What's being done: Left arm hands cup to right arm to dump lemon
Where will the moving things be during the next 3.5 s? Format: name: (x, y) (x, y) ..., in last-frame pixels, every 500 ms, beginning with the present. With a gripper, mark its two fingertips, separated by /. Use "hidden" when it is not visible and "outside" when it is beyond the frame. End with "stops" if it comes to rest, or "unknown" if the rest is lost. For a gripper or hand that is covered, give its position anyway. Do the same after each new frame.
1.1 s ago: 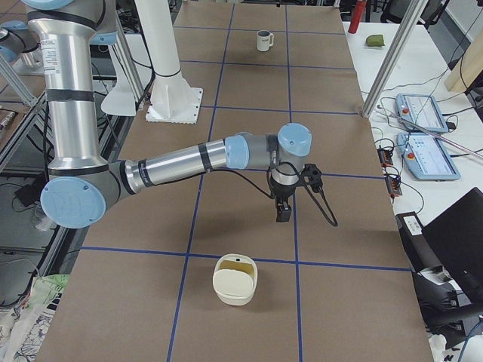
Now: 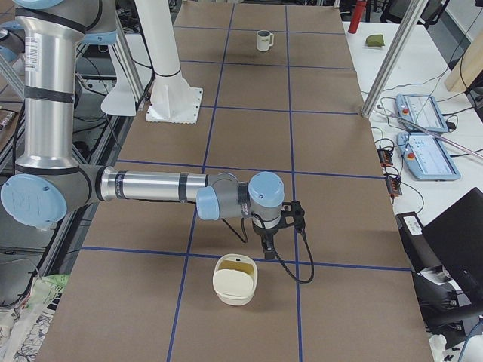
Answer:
robot's right gripper: (264, 228)/(268, 254) (258, 225)/(258, 251) (253, 222)/(252, 249) stops

